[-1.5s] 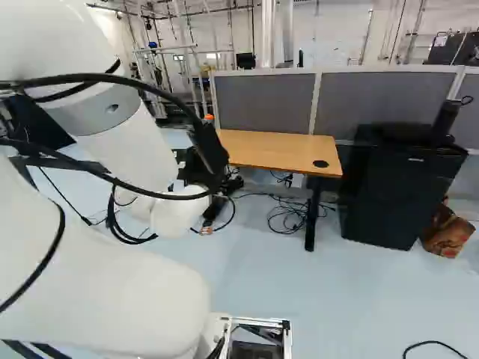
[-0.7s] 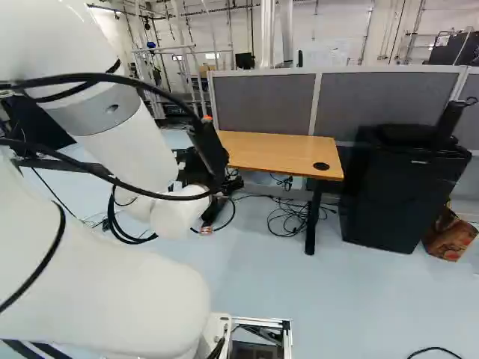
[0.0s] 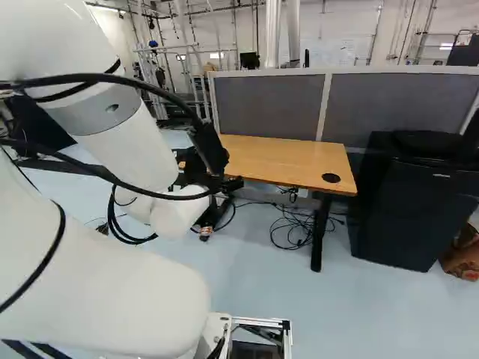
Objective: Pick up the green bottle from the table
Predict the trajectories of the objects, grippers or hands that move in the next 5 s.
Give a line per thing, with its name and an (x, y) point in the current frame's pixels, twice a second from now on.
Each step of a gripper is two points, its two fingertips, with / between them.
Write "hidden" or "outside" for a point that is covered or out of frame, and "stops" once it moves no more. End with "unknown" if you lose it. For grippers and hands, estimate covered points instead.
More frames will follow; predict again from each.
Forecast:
green bottle with orange cap: hidden hidden hidden (236, 144) (233, 148) (229, 153) (227, 156) stops
black two-finger gripper: (197, 178)/(241, 180) (197, 178)/(241, 180) (197, 178)/(241, 180) (197, 177)/(241, 180) (200, 174)/(242, 177) (203, 171)/(244, 174) (207, 169)/(245, 171) (211, 167)/(245, 169) (213, 161)/(244, 163) (215, 156)/(243, 158) (216, 153)/(241, 155)

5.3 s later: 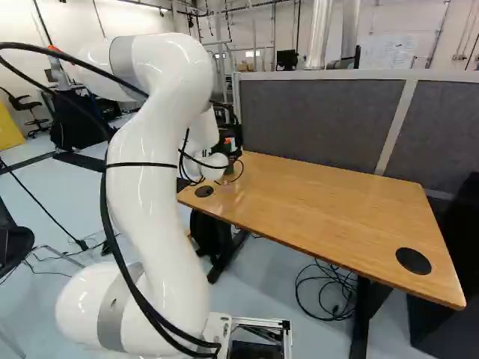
green bottle with orange cap: (227, 156) (226, 154) (226, 153) (224, 151) (222, 148) (217, 149) (213, 153) (210, 156) (210, 156) (211, 157) (214, 168)
black two-finger gripper: (218, 152)/(239, 153) (218, 151)/(237, 152) (219, 149)/(235, 151) (217, 148)/(233, 149) (214, 145)/(231, 147) (209, 147)/(227, 148) (203, 150)/(223, 151) (201, 152)/(222, 153) (201, 152)/(222, 153) (201, 154)/(223, 155) (204, 165)/(226, 166)

